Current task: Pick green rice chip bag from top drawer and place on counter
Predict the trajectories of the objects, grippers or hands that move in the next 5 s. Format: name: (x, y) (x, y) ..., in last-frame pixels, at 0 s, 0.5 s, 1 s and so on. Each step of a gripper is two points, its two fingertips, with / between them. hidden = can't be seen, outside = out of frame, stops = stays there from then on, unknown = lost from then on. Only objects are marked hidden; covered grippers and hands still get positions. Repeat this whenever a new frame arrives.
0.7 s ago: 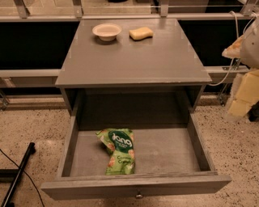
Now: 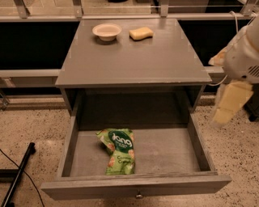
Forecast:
robot gripper: (209, 63)/(215, 125) (179, 79)/(192, 144) (162, 89)/(181, 151) (146, 98)/(171, 155) (115, 117)/(153, 158) (110, 127)/(152, 157) (104, 137)/(151, 155) (102, 145)/(149, 154) (106, 150)/(145, 154) (111, 156)/(140, 156) (113, 157)/(133, 156)

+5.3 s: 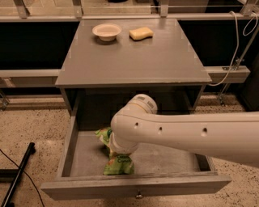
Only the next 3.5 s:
green rice chip bag: (117, 151) (119, 131) (121, 111) (146, 87) (154, 68) (134, 48) (132, 53) (133, 63)
robot gripper: (113, 156)/(129, 155) (115, 135)/(131, 134) (116, 115)/(132, 114) (141, 89)/(159, 92) (149, 67)/(165, 72) (127, 46)/(143, 52) (119, 40)/(142, 51) (116, 39)/(145, 54)

